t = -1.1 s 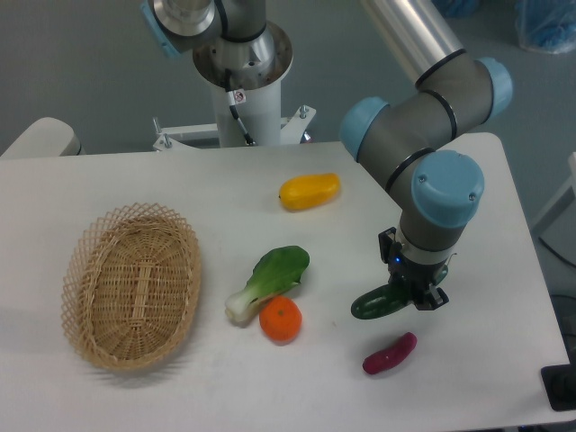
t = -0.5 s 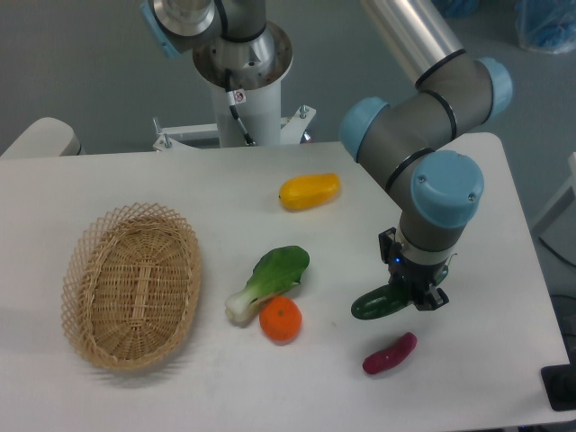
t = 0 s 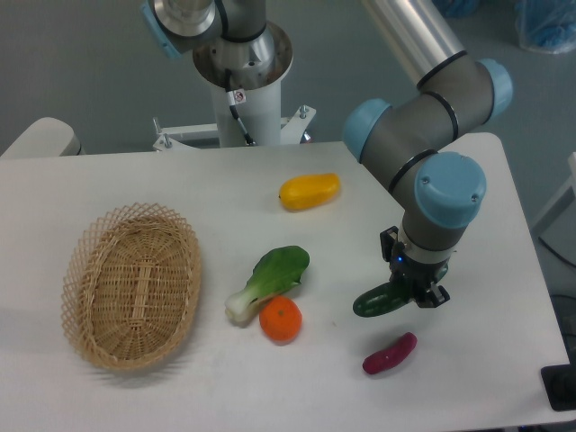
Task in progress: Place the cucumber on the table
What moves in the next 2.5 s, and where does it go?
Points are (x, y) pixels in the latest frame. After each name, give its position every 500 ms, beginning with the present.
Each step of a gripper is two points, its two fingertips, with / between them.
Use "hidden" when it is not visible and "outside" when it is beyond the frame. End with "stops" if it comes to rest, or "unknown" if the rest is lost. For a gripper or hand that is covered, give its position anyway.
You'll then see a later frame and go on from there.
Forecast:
green cucumber: (400, 291) (391, 301) (382, 312) (378, 318) stops
gripper: (407, 292)/(401, 285) (394, 304)/(388, 297) (391, 317)/(377, 300) (387, 325)/(372, 307) (386, 326)/(364, 299) (404, 335)/(370, 297)

